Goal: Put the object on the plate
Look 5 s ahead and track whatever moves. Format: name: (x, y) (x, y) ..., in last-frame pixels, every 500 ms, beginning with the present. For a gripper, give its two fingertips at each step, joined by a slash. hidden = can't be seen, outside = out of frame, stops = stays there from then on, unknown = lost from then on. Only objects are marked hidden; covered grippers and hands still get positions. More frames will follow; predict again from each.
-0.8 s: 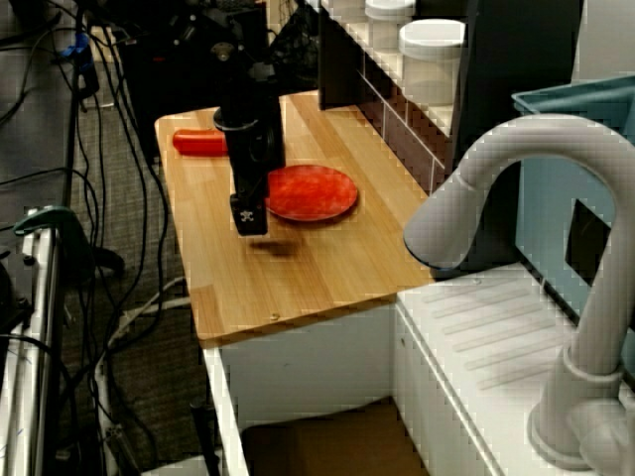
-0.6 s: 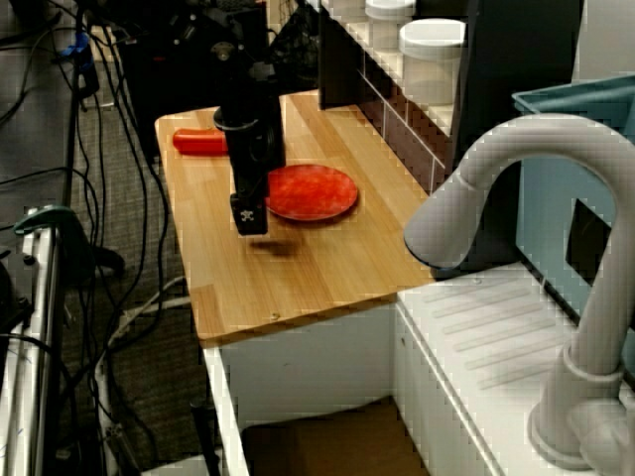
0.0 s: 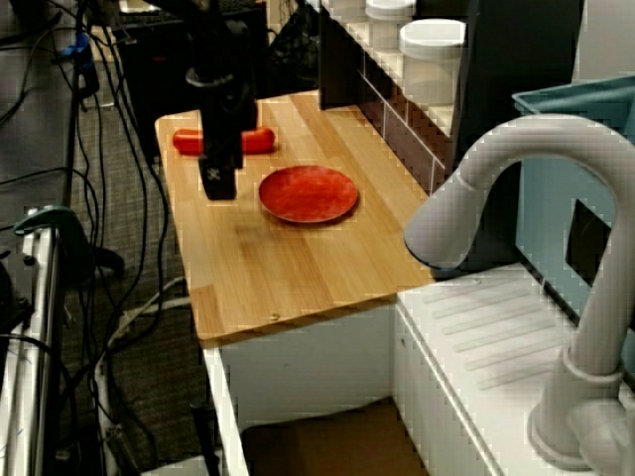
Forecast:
red toy sausage: (224, 142) (224, 142) (224, 142) (224, 142) (224, 142) (224, 142) (222, 142) (220, 142) (232, 145) (266, 154) (281, 169)
black robot gripper: (221, 198)/(231, 171) (203, 155)/(212, 130) (212, 137)/(216, 113) (222, 120)/(224, 99) (219, 133)/(222, 111) (216, 145)/(221, 122) (217, 150)/(221, 128) (219, 153)/(223, 133) (233, 159)/(237, 140) (266, 169)/(270, 149) (280, 186)/(285, 165)

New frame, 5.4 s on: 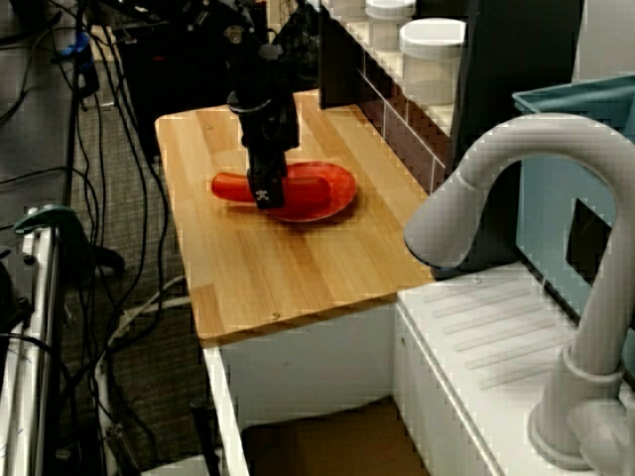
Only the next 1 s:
red toy sausage: (271, 189) (284, 172) (292, 180)
black robot gripper: (270, 207)/(275, 185) (284, 190)/(288, 169) (292, 191)/(296, 172)

